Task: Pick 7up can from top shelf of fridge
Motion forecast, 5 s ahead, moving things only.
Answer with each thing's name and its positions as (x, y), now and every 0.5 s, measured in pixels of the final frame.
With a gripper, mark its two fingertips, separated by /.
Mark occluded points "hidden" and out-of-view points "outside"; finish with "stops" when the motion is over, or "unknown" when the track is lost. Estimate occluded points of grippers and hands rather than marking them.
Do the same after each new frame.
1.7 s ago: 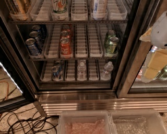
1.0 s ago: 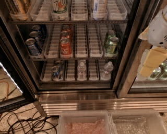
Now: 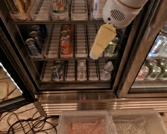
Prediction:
robot gripper with yellow fingers: (93, 57)/(107, 15) (89, 58)/(104, 17) (74, 54)/(92, 14) (59, 48)/(81, 11) (55, 45)/(79, 10) (49, 36)/(75, 8) (48, 29)/(74, 6) (45, 25)/(71, 5) (35, 23)/(63, 4) (40, 18)/(66, 4) (45, 13)/(70, 4)

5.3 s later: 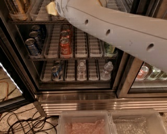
robot gripper with yellow fingers: (48, 10)/(72, 4) (49, 7)/(71, 4) (49, 7)/(70, 5) (50, 7)/(69, 5) (51, 7)/(69, 5) (52, 6)/(68, 5) (52, 6)/(68, 5) (52, 5)/(68, 5) (51, 5)/(68, 4) stops

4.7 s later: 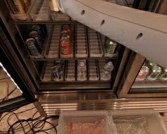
white and green 7up can: (60, 5) (59, 4) (59, 3) (59, 3) (60, 4) (60, 3) (60, 2) (60, 1) (60, 4) (60, 6) (60, 4)

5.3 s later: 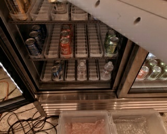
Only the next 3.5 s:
white and green 7up can: (60, 1) (59, 2) (58, 3) (56, 4) (57, 4) (58, 19) (59, 30) (66, 41)
robot gripper with yellow fingers: (51, 1)/(68, 0) (51, 1)/(67, 0) (49, 2)/(66, 1) (47, 3)/(65, 2) (47, 3)/(65, 2) (49, 16)/(67, 16) (50, 27)/(68, 27) (58, 36)/(76, 39)

